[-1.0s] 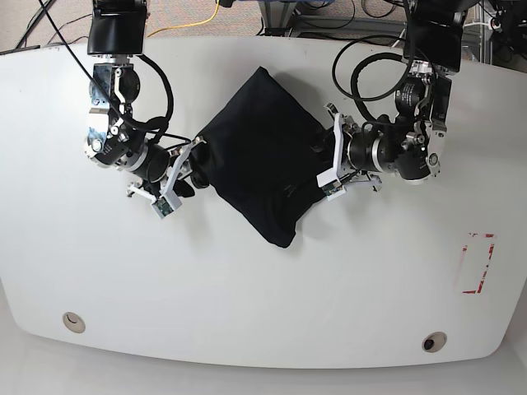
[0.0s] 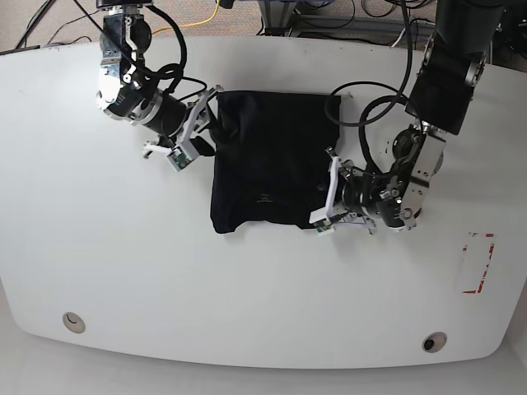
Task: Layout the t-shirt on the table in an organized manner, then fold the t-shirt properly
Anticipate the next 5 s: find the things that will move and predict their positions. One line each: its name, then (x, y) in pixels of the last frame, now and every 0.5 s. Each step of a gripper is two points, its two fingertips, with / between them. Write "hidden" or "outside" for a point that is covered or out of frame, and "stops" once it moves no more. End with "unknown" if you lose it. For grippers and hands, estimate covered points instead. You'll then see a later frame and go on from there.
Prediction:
black t-shirt: (274, 159) (275, 159) (275, 160) (260, 168) (260, 168) (265, 167) (302, 161) (381, 156) (461, 150) (513, 144) (524, 137)
robot's left gripper: (320, 194)/(315, 185) (361, 203)/(356, 194) (377, 184)/(370, 175) (342, 200)/(335, 191) (225, 196)/(218, 187) (215, 170)/(208, 164) (272, 159)/(265, 153) (384, 159)/(377, 153) (463, 156)/(455, 151) (484, 141)/(477, 136) (508, 144)/(501, 139)
robot's right gripper: (224, 147)/(212, 156) (219, 203)/(207, 211) (235, 207)/(225, 211) (186, 240)/(174, 246) (98, 241)/(83, 246) (89, 214)/(75, 218) (98, 211)/(84, 216) (98, 210)/(84, 214) (99, 210)/(84, 214) (98, 210)/(84, 214) (98, 204)/(84, 209)

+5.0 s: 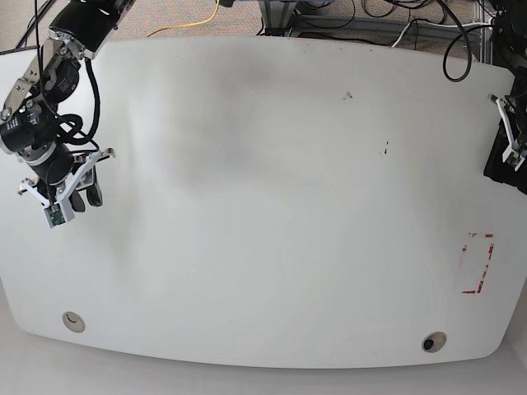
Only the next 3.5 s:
robot's left gripper: (508, 144)/(501, 139) (461, 217)/(452, 213) (417, 171)/(406, 166) (397, 71)/(387, 66) outside outside outside (359, 0)/outside
robot's right gripper: (98, 204)/(84, 209) (92, 227)/(77, 232) (130, 156)/(115, 162) (137, 62)/(123, 65) outside outside outside outside

